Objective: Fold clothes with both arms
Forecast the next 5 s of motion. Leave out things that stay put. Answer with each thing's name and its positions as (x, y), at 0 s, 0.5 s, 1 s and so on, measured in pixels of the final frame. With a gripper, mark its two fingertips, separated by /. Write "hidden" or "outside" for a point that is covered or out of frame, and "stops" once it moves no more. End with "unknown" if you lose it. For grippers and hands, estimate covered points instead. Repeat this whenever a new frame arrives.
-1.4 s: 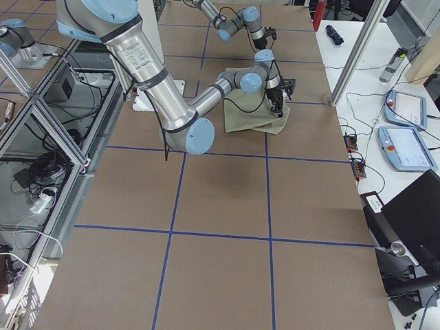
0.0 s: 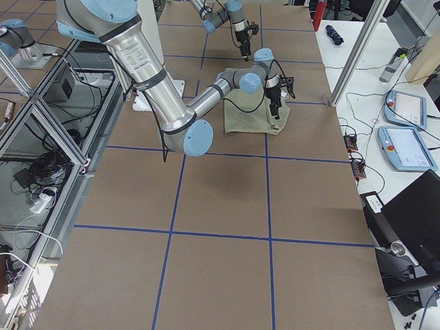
olive green shirt: (254, 102) (254, 102) (254, 102) (254, 102) (254, 102) (261, 97) (268, 91) (275, 86) stops
robot's left gripper: (249, 57)/(247, 62) (234, 65)/(232, 69) (227, 71)/(226, 74) (226, 73)/(226, 74) (232, 70)/(232, 70) (255, 60)/(255, 60) (284, 60)/(284, 60) (296, 55)/(296, 57) (292, 49)/(290, 57) (288, 50)/(286, 57) (287, 52)/(285, 59)
robot's right gripper: (280, 108)/(278, 119) (280, 107)/(278, 118) (280, 107)/(278, 118) (280, 107)/(278, 118) (279, 107)/(277, 118) (279, 107)/(277, 118) (279, 107)/(277, 118) (277, 105)/(275, 116) (273, 100)/(268, 112) (263, 102)/(259, 111) (258, 105)/(254, 113)

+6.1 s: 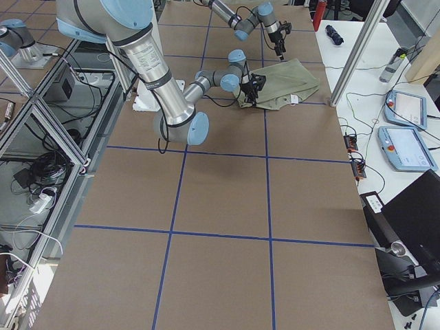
olive green shirt: (277, 86) (268, 90) (259, 93) (254, 95) (249, 98) stops
robot's right gripper: (255, 105)/(255, 106) (238, 102)/(238, 102) (217, 104)/(217, 104) (213, 103)/(212, 106) (221, 97)/(219, 107) (218, 100)/(219, 108) (218, 104)/(219, 110) stops

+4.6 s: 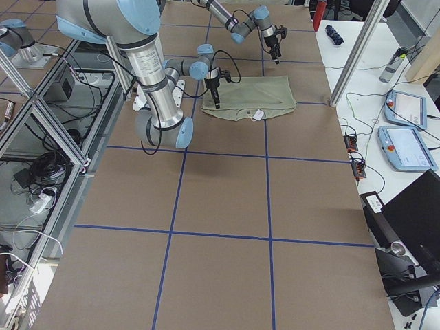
robot's right gripper: (217, 104)/(218, 108) (218, 104)/(219, 107) (218, 104)/(219, 105) (218, 104)/(218, 104) (218, 113)/(218, 113) (223, 109)/(224, 114) (242, 95)/(244, 104) (252, 98)/(255, 106) (254, 104)/(257, 112) (254, 108)/(258, 116) (259, 116)/(263, 124)

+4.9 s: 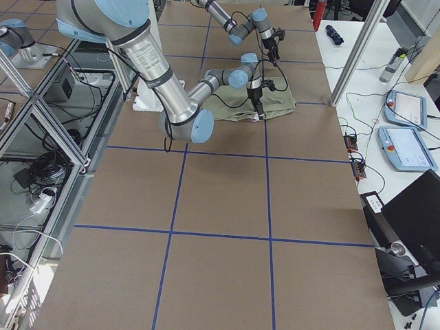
robot's left gripper: (278, 61)/(276, 67) (278, 61)/(276, 67) (277, 60)/(275, 66) (255, 58)/(254, 60) (224, 61)/(226, 60) (210, 73)/(214, 72) (206, 78)/(210, 77) (203, 80)/(207, 80) stops
robot's right gripper: (257, 113)/(261, 120) (262, 126)/(267, 134) (262, 111)/(265, 122) (246, 103)/(245, 118) (236, 102)/(231, 118) (234, 102)/(229, 118) (233, 102)/(228, 118) (233, 102)/(228, 118) (233, 102)/(228, 118) (232, 101)/(227, 117) (231, 100)/(225, 114)

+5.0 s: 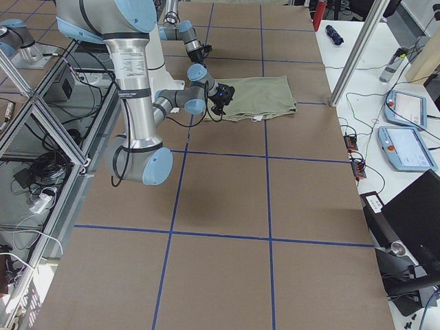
olive green shirt: (248, 98) (248, 98) (248, 98) (248, 98) (249, 98) (243, 97) (236, 95) (229, 94) (233, 96) (237, 98) (239, 99)
robot's left gripper: (206, 82)/(206, 82) (206, 82)/(207, 82) (206, 82)/(207, 82) (206, 82)/(206, 82) (206, 82)/(206, 82) (206, 82)/(207, 82) (205, 69)/(205, 69) (197, 47)/(198, 47) (207, 54)/(207, 54) (229, 58)/(229, 58) (244, 66)/(244, 66)
robot's right gripper: (231, 100)/(225, 114) (222, 97)/(215, 109) (214, 103)/(207, 114) (213, 105)/(206, 116) (213, 107)/(208, 115) (211, 109)/(211, 110) (209, 95)/(208, 96) (198, 82)/(198, 82) (212, 82)/(211, 83) (231, 88)/(231, 89) (245, 92)/(245, 93)

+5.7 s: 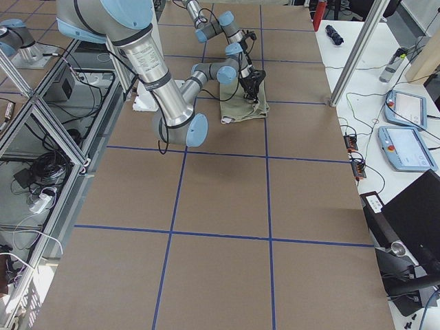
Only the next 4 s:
robot's left gripper: (253, 71)/(253, 71) (256, 73)/(256, 73) (258, 75)/(258, 75) (261, 66)/(261, 70) stops
robot's right gripper: (257, 102)/(257, 103) (259, 101)/(259, 103) (261, 102)/(259, 105) (261, 88)/(256, 99) (252, 89)/(248, 100) (264, 91)/(259, 100) (268, 97)/(264, 104) (267, 98)/(266, 100) (267, 99)/(267, 99)

